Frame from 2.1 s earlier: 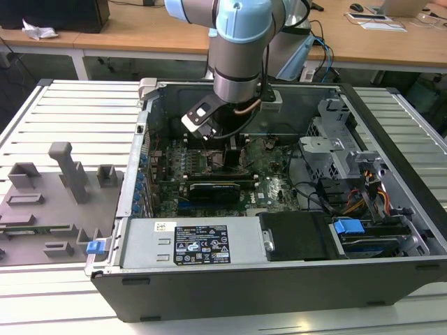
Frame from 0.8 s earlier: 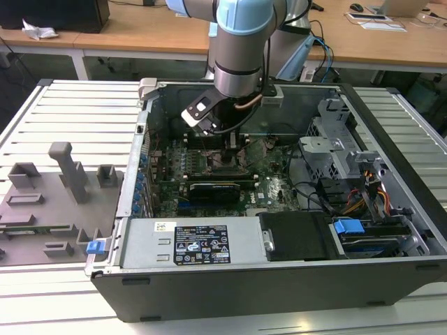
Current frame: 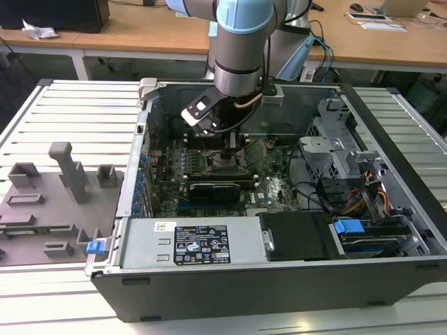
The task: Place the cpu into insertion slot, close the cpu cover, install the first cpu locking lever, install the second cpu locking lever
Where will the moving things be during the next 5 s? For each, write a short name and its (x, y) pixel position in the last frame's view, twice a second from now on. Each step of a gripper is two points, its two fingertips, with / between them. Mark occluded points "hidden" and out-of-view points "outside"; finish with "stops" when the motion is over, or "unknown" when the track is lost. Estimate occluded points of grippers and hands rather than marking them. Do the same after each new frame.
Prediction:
gripper: (226, 159)/(226, 158) (226, 157)/(226, 157) (226, 156)/(226, 156) (226, 155)/(226, 155) (226, 154)/(226, 154) (226, 153)/(226, 153) (226, 151)/(226, 151) (226, 151)/(226, 150) (227, 150)/(227, 149) (227, 148)/(227, 148) (227, 143)/(227, 143)

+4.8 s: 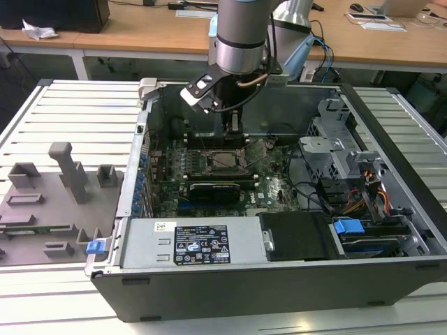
gripper: (227, 145)/(227, 145) (228, 139)/(228, 138) (228, 140)/(228, 140) (230, 144)/(230, 144) (240, 145)/(239, 144) (254, 144)/(254, 144) (259, 144)/(259, 144) (262, 144)/(262, 144) (267, 144)/(267, 143) (269, 144)/(269, 144) (271, 144)/(271, 144)

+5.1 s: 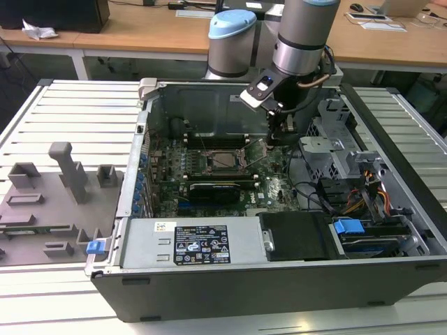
metal CPU socket cover: (254, 152) (254, 152) (254, 152) (252, 151) (249, 150) (244, 149) (240, 149) (237, 149) (233, 151) (230, 153) (227, 156)
gripper: (271, 144)/(271, 144) (274, 145)/(274, 145) (274, 148)/(274, 148) (270, 148)/(270, 148) (264, 148)/(264, 148) (256, 148)/(256, 147) (248, 148)/(248, 148) (243, 149)/(243, 149) (238, 150)/(238, 150) (229, 153)/(229, 153) (222, 156)/(222, 155)

